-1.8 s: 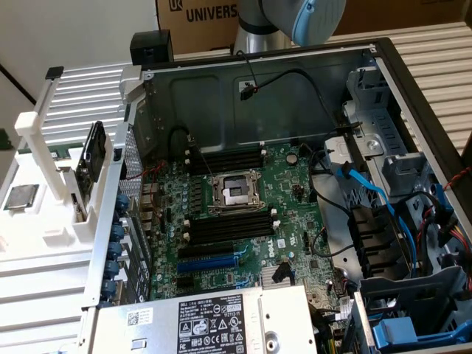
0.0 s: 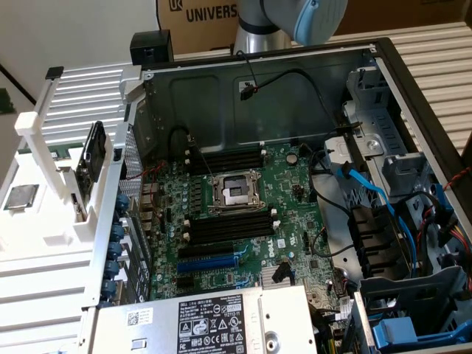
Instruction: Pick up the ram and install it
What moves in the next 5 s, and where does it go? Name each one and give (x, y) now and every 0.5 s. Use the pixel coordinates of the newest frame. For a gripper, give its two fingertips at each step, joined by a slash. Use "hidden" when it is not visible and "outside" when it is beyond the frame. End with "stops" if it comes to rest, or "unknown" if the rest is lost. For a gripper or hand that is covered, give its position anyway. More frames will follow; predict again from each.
green RAM stick: (0, 105) (0, 103) (0, 101) (0, 98) (9, 95) (24, 92) (42, 90) (60, 88) (78, 86) (98, 83) (118, 81)
black robot gripper: outside outside outside outside (20, 95)/(21, 91) (38, 92)/(39, 89) (56, 90)/(58, 86) (74, 88)/(76, 84) (92, 86)/(94, 82) (113, 83)/(114, 79) (133, 81)/(133, 77)

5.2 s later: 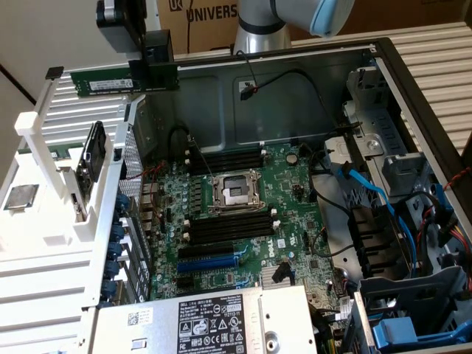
green RAM stick: (125, 80) (147, 78) (168, 76) (185, 74) (191, 74) (196, 74) (201, 75) (205, 80) (208, 87) (213, 93) (215, 95)
black robot gripper: (140, 80)/(141, 77) (162, 78)/(163, 74) (183, 76)/(184, 72) (201, 74)/(201, 71) (208, 74)/(208, 70) (213, 73)/(213, 70) (218, 75)/(218, 71) (221, 80)/(221, 76) (225, 87)/(225, 83) (230, 93)/(230, 90) (231, 95)/(231, 92)

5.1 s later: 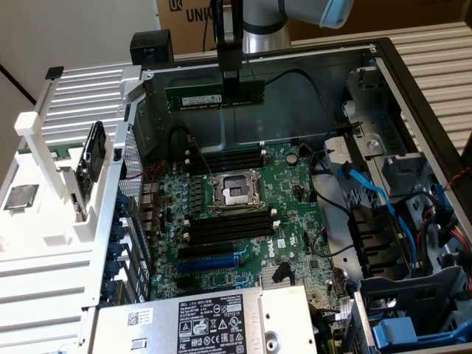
green RAM stick: (215, 96) (219, 97) (222, 101) (223, 107) (223, 114) (224, 121) (225, 130) (226, 138) (227, 145) (227, 151) (228, 157)
black robot gripper: (232, 96)/(232, 92) (235, 97)/(235, 93) (238, 100)/(238, 96) (238, 107)/(238, 103) (239, 113)/(239, 110) (239, 121)/(239, 117) (240, 129)/(240, 126) (241, 138)/(240, 134) (241, 145)/(241, 141) (242, 151)/(241, 147) (243, 157)/(242, 153)

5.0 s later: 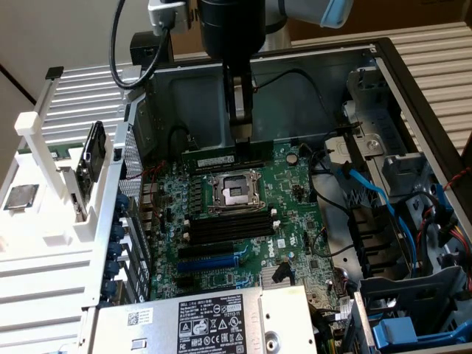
green RAM stick: (228, 157) (228, 162) (229, 166) (229, 171) (229, 176) (230, 180) (231, 184) (231, 189) (232, 195) (232, 201) (231, 206)
black robot gripper: (243, 157)/(242, 153) (243, 162)/(242, 158) (243, 166)/(243, 163) (244, 171)/(243, 167) (244, 176)/(243, 172) (244, 180)/(244, 176) (245, 184)/(244, 181) (245, 189)/(244, 185) (246, 195)/(245, 192) (246, 201)/(245, 198) (246, 206)/(245, 202)

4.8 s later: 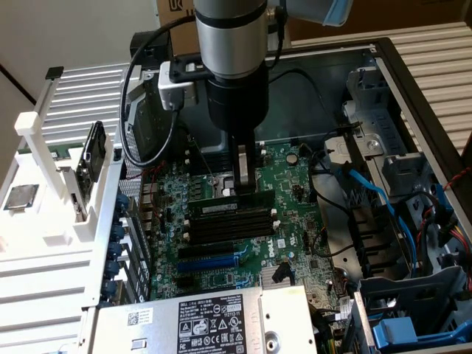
green RAM stick: (232, 205) (231, 207) (231, 209) (231, 212) (231, 214) (231, 216) stops
black robot gripper: (246, 205)/(246, 201) (246, 207)/(245, 203) (246, 209)/(245, 205) (245, 211)/(245, 207) (245, 213)/(244, 209) (245, 215)/(244, 211) stops

